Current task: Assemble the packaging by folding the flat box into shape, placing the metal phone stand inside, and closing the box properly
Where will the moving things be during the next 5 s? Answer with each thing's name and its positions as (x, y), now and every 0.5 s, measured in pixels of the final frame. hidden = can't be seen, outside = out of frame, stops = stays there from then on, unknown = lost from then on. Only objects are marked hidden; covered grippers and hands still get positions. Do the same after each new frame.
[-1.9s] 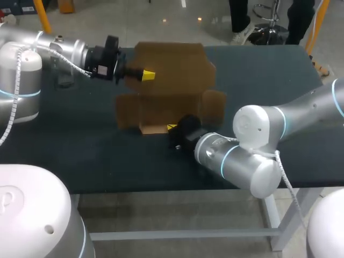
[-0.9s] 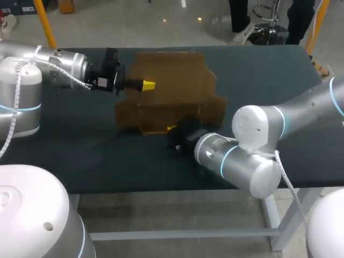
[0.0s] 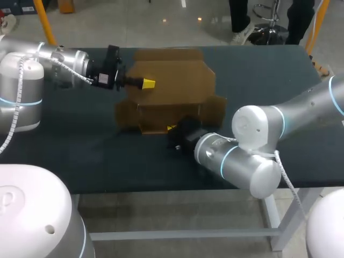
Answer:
robot's right gripper: (172, 128) (172, 128) (172, 128) (172, 128) (171, 128) (175, 134) (182, 140) (188, 140) (203, 142) (219, 140) (229, 140)

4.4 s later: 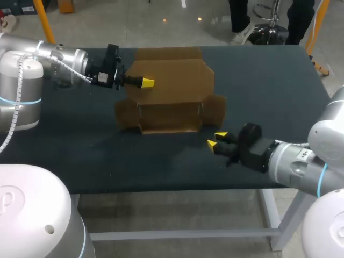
robot's right gripper: (216, 140) (227, 141) (239, 133) (246, 127) (236, 117) (225, 112) (220, 112) (218, 115) (214, 117) (210, 119) (205, 122)

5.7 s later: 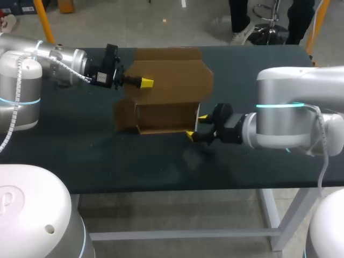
robot's right gripper: (197, 126) (201, 130) (210, 135) (215, 136) (229, 132) (226, 127) (215, 124) (206, 123) (209, 124) (215, 122) (210, 119)

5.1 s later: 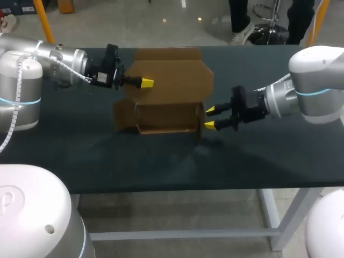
robot's right gripper: (209, 118) (205, 117) (203, 116) (201, 115) (199, 115) (198, 115) (197, 114) (196, 112) (196, 111) (195, 108) (196, 107)

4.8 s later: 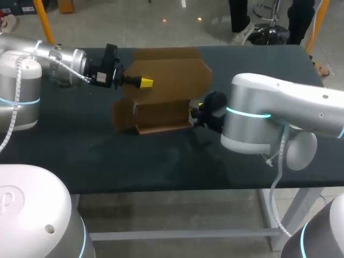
cardboard packaging box: (163, 92) (163, 93) (163, 95) (165, 98) (174, 103) (180, 102) (183, 99) (187, 94) (187, 88) (185, 85) (182, 83)
robot's left gripper: (148, 82) (147, 83) (144, 79) (132, 76) (122, 78) (114, 86) (107, 90) (105, 85) (99, 86) (98, 90) (98, 92)
robot's right gripper: (196, 108) (194, 107) (195, 105) (196, 107) (202, 109) (204, 111) (202, 112) (204, 111) (207, 109) stops

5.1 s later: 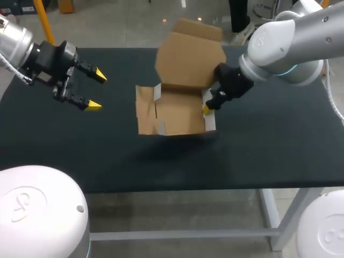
cardboard packaging box: (182, 83) (180, 84) (175, 90) (174, 98) (173, 104) (172, 107) (170, 110) (170, 114) stops
robot's right gripper: (209, 111) (212, 114) (212, 118) (214, 124) (213, 130) (214, 130) (212, 133) (212, 135) (211, 136) stops

